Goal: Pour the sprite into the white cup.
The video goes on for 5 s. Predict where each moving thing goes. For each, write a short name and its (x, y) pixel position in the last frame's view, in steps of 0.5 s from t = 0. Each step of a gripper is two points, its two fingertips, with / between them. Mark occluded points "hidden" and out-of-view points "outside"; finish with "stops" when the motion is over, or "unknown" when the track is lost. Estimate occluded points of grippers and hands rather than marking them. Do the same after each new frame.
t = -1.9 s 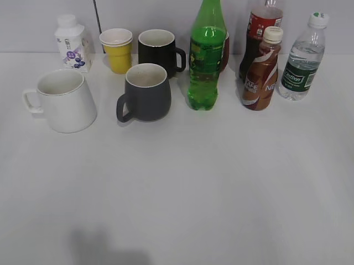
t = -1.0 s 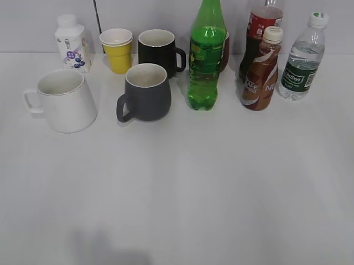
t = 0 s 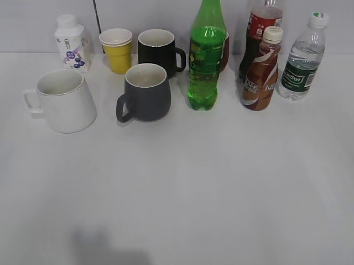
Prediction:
white mug: (64, 101) (64, 101) (64, 101) (64, 101) (64, 101) (64, 101) (63, 102) (58, 93) (48, 74) (38, 71) (33, 62)
robot's left gripper: outside outside outside outside (7, 116)/(19, 117) (18, 106)/(30, 106) (27, 93)/(36, 94) (35, 86)/(37, 86) (18, 52)/(21, 53) (7, 47)/(9, 48) outside/(1, 37)
robot's right gripper: outside outside outside outside outside outside outside outside outside (267, 42)/(303, 30) (211, 80)/(241, 69)

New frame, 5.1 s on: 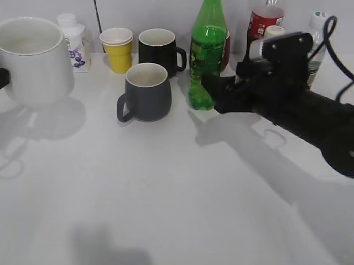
white mug: (33, 61) (36, 70) (71, 89) (93, 103) (107, 115) (107, 116) (107, 118) (107, 119) (108, 123) (109, 129) (97, 112)
green Sprite bottle: (206, 55) (207, 55) (206, 43) (194, 22) (183, 30) (182, 39) (182, 42) (182, 42) (181, 41) (182, 41) (185, 38)
robot's left gripper: outside/(0, 35) (5, 41)/(7, 42) (46, 57)/(48, 59) (70, 69)/(72, 70) (82, 77)/(84, 78) (82, 77)/(85, 79) (83, 80)/(85, 82) (83, 80)/(85, 82) (82, 85)/(85, 87) (84, 88)/(87, 89) (86, 89)/(88, 90)
robot's right gripper: (207, 79)/(237, 69) (191, 59)/(220, 53) (196, 60)/(214, 55) (177, 31)/(195, 10) (184, 45)/(186, 14) (181, 41)/(174, 10) (179, 38)/(169, 8) stops

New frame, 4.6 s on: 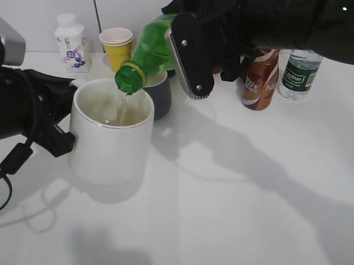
white mug: (109, 131) (92, 104) (74, 77) (59, 68) (79, 88) (82, 93) stops
green Sprite bottle: (182, 41) (186, 37) (190, 34) (203, 58) (205, 53) (205, 52) (219, 29) (220, 43) (222, 58) (222, 64) (222, 64)
robot's left gripper: (85, 88)/(87, 90) (86, 88)/(88, 89) (57, 55)/(60, 57) (22, 50)/(25, 50) (50, 76)/(52, 77) (49, 81)/(57, 82) (29, 90)/(41, 91) (7, 91)/(20, 93) (8, 87)/(22, 90) outside outside
robot's right gripper: (179, 37)/(168, 7) (178, 37)/(170, 5) (173, 40)/(190, 18) (186, 75)/(207, 65) (186, 67)/(209, 59) (186, 67)/(209, 58) (202, 35)/(225, 29) (210, 70)/(230, 66) (206, 56)/(238, 50) outside outside

